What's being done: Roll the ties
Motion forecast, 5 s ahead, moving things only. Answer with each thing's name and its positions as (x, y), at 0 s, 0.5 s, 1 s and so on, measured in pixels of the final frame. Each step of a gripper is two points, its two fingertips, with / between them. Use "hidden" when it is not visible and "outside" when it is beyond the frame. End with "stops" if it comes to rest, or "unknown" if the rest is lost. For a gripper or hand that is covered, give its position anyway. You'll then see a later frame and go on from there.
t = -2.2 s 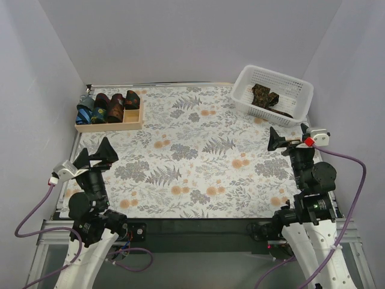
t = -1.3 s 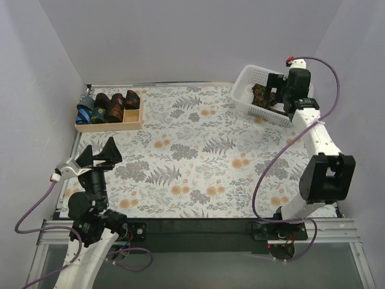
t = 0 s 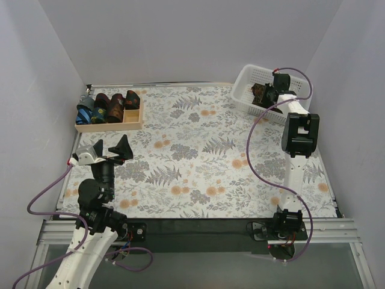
dark brown patterned tie: (266, 99) (263, 70) (235, 97) (211, 139) (211, 149) (215, 148) (215, 148) (215, 148) (216, 149) (213, 157) (211, 164)
robot's left gripper: (115, 139)/(123, 131) (115, 139)/(123, 131) (115, 140)/(122, 133) (126, 139)/(135, 133) (152, 143)/(163, 137) (188, 165)/(201, 157) (197, 172)/(213, 170) (199, 168)/(215, 175) (206, 169)/(213, 173) (207, 175)/(207, 175) (206, 184)/(207, 184)
robot's right gripper: (261, 102)/(261, 102) (269, 58)/(269, 58) (233, 81)/(233, 81) (195, 134)/(195, 134) (222, 128)/(242, 131) (224, 141)/(241, 137) (221, 142)/(236, 141) (224, 144)/(238, 143) (225, 145)/(239, 143) (225, 145)/(239, 144) (217, 149)/(229, 148)

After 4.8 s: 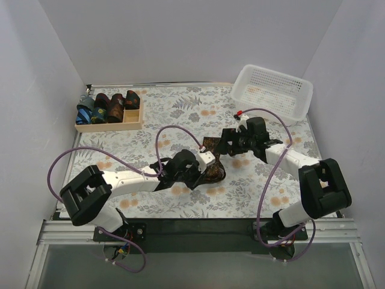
dark brown patterned tie: (212, 163) (211, 165) (221, 153) (224, 154) (217, 150) (210, 146) (203, 142) (197, 142) (192, 143) (189, 149) (189, 150)
robot's left gripper: (206, 186)/(207, 186) (205, 192)/(208, 192) (205, 190)/(205, 190) (190, 166)/(190, 166) (174, 160)/(174, 160) (167, 149)/(167, 149) (160, 130)/(160, 130) (149, 126)/(149, 126) (144, 131)/(144, 131) (128, 153)/(139, 140) (131, 158)/(140, 141)
robot's right gripper: (215, 149)/(227, 148) (212, 151)/(220, 151) (234, 142)/(234, 142) (253, 134)/(262, 137) (244, 137)/(258, 138) (246, 149)/(259, 149) (240, 143)/(251, 142) (234, 138)/(242, 136) (233, 135)/(235, 135) (249, 129)/(253, 129) (247, 130)/(257, 130)

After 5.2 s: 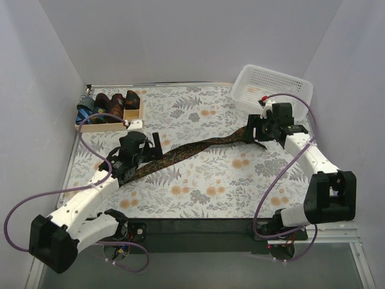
dark brown patterned tie: (189, 151) (189, 151) (189, 151) (189, 153) (188, 163) (183, 171) (183, 171) (183, 171) (184, 170) stops
robot's left gripper: (149, 156)/(162, 142) (201, 142)/(218, 143) (222, 144)/(235, 150) (232, 147)/(234, 148) (235, 149)/(235, 149) (205, 160)/(206, 159) (189, 151)/(201, 140) (153, 150)/(166, 139) (141, 146)/(154, 135) stops
robot's right gripper: (243, 136)/(254, 136) (244, 136)/(261, 138) (245, 136)/(262, 139) (246, 138)/(263, 140) (248, 138)/(266, 139) (237, 147)/(253, 145) (218, 154)/(231, 149) (215, 167)/(225, 164) (222, 177)/(223, 177) (231, 144)/(233, 143) (225, 136)/(235, 133)

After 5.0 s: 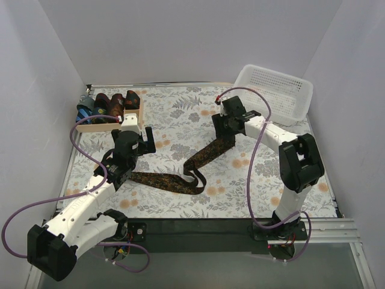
dark brown patterned tie: (187, 169) (189, 168) (201, 159) (205, 155) stops
robot's left gripper: (140, 144)/(152, 133) (140, 144)/(152, 133) (141, 145)/(154, 134) (143, 148)/(156, 137) (144, 149)/(157, 138) (143, 148)/(156, 137) (143, 148)/(156, 137) (143, 148)/(156, 137) (148, 150)/(162, 141) (167, 158)/(182, 154) (170, 162)/(184, 161)
robot's right gripper: (217, 136)/(226, 134) (214, 145)/(220, 144) (251, 140)/(258, 143) (235, 138)/(244, 138) (202, 168)/(211, 163) (196, 167)/(205, 163) (192, 161)/(201, 157) (192, 147)/(201, 144) (195, 156)/(208, 147) (210, 156)/(227, 146) (219, 160)/(236, 150)

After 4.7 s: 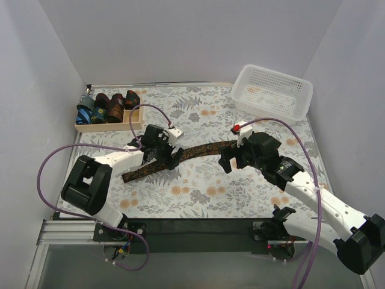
dark brown patterned tie: (205, 153) (205, 153) (205, 152) (205, 152) (205, 152) (207, 152) (218, 152) (226, 152) stops
robot's left gripper: (170, 163)/(184, 162) (173, 164)/(182, 164) (173, 163)/(181, 164) (166, 151)/(178, 146) (140, 161)/(142, 155) (137, 165)/(138, 161) (143, 158)/(145, 154) (146, 154)/(149, 146) (156, 165)/(156, 165) (153, 162)/(153, 162) (151, 155)/(153, 152)
robot's right gripper: (219, 161)/(236, 151) (220, 165)/(237, 155) (217, 160)/(233, 150) (229, 147)/(244, 147) (228, 145)/(241, 146) (234, 145)/(245, 149) (254, 138)/(264, 145) (252, 138)/(264, 143) (224, 147)/(235, 149) (221, 150)/(232, 151) (221, 149)/(231, 149)

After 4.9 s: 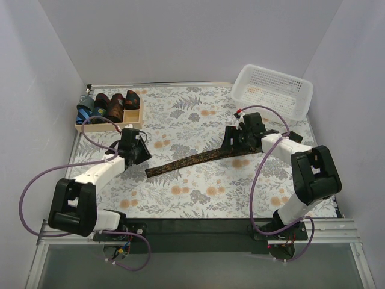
robot's left gripper: (152, 156)/(153, 153) (153, 170)/(154, 168) (154, 165)/(154, 165) (150, 157)/(151, 153) (142, 158)/(148, 148) (147, 159)/(150, 155) (149, 159)/(150, 158) stops
robot's right gripper: (221, 149)/(231, 149) (220, 148)/(230, 148) (221, 149)/(232, 149) (226, 149)/(237, 148) (224, 145)/(236, 143) (204, 148)/(213, 145) (190, 150)/(197, 148) (213, 133)/(221, 132) (272, 130)/(282, 134) (291, 137)/(299, 143) (289, 142)/(296, 149)

